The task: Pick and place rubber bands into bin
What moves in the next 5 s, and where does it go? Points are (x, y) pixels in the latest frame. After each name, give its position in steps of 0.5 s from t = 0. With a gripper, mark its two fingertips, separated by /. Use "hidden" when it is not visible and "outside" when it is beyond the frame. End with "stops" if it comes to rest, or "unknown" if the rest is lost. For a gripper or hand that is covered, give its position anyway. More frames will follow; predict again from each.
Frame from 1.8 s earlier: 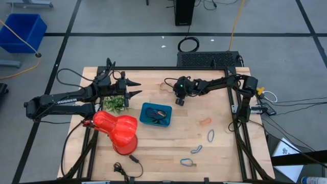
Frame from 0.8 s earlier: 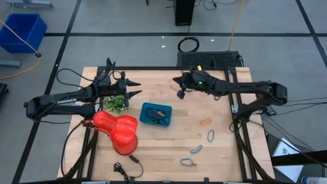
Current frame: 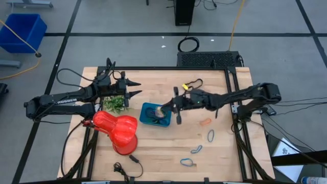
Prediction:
robot's right gripper: (161, 107)/(161, 107) (158, 114)/(158, 114) (160, 114)/(160, 114) (161, 111)/(161, 111) (161, 112)/(161, 110) (168, 111)/(168, 105) (175, 96)/(176, 91) (183, 86)/(185, 83) (183, 91)/(185, 88) (184, 92)/(186, 89) (186, 90)/(186, 89)

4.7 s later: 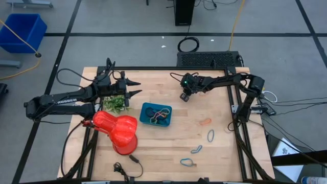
black rubber band: hidden hidden (180, 81) (172, 86) (166, 99) (162, 108) (161, 112) stops
robot's right gripper: (185, 91)/(186, 89) (185, 89)/(185, 89) (182, 83)/(182, 83) (171, 85)/(171, 85) (165, 100)/(165, 100) (159, 108)/(159, 108) (158, 112)/(158, 112) (158, 113)/(158, 113) (159, 113)/(159, 113) stops

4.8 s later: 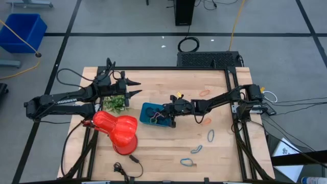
robot's right gripper: (160, 112)/(160, 112) (160, 112)/(160, 112) (160, 114)/(161, 111) (162, 113)/(163, 109) (180, 97)/(182, 93) (193, 87)/(196, 85) (196, 92)/(200, 90) (198, 95)/(201, 93) (199, 97)/(201, 95) (199, 93)/(199, 93) (181, 88)/(181, 88)

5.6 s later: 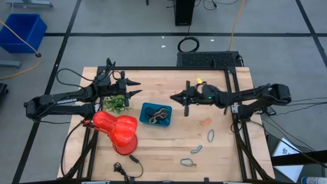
salmon rubber band: (171, 98) (157, 114) stops
robot's right gripper: (171, 97)/(171, 97) (158, 113)/(158, 113) (158, 116)/(158, 116) (158, 116)/(158, 115) (163, 116)/(163, 111) (193, 117)/(193, 114) (206, 123)/(206, 120) (205, 125)/(205, 122) (206, 126)/(206, 124) stops

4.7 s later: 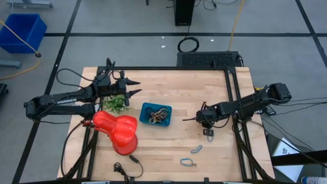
orange rubber band: hidden hidden hidden hidden (189, 112) (176, 114) (163, 116) stops
robot's right gripper: (205, 127)/(205, 126) (205, 127)/(205, 126) (208, 127)/(208, 126) (200, 122)/(200, 122) (186, 111)/(186, 111) (174, 107)/(174, 107) (163, 116)/(163, 116) (163, 118)/(163, 118) (162, 118)/(161, 117) (174, 121)/(173, 116) (198, 130)/(198, 126)

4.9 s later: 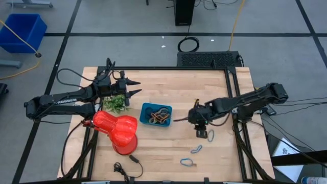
light blue rubber band: (211, 135) (211, 135) (211, 135) (208, 134) (205, 132) (202, 131) (188, 115) (177, 105) (165, 112) (161, 115) (161, 116)
robot's right gripper: (195, 129)/(195, 124) (206, 133)/(207, 129) (211, 130)/(213, 127) (211, 132)/(212, 129) (212, 130)/(212, 130) (204, 132)/(204, 132) (188, 111)/(188, 111) (181, 98)/(181, 98) (162, 103)/(162, 103) (161, 111)/(161, 111) (161, 111)/(161, 111)

